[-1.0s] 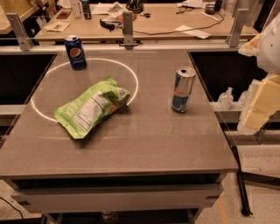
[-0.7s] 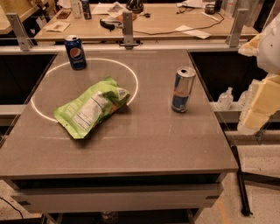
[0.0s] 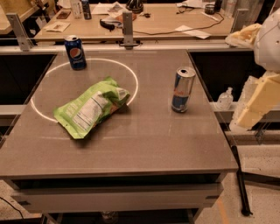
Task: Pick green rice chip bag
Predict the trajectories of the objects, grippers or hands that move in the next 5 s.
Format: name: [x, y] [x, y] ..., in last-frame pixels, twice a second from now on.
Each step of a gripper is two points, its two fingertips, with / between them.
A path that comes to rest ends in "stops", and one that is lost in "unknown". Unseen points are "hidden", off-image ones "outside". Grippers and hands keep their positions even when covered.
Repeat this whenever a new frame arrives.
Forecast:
robot gripper: [235, 129]/[227, 40] [217, 127]/[207, 29] [190, 122]/[186, 17] [167, 123]/[156, 22] [152, 124]/[131, 31] [145, 124]/[120, 34] [144, 122]/[119, 30] [135, 116]/[111, 32] [128, 114]/[103, 40] [122, 115]/[96, 48] [117, 116]/[88, 56]

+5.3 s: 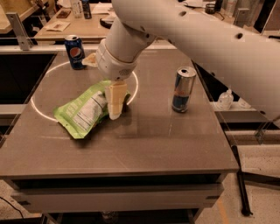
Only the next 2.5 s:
green rice chip bag: [91, 108] [91, 108] [91, 108] [90, 108] [88, 107] [86, 103]
robot gripper: [114, 117]/[84, 62] [115, 120]/[85, 69] [106, 118]/[83, 80] [101, 115]/[83, 87] [98, 114]/[85, 93] [96, 109]/[84, 88]

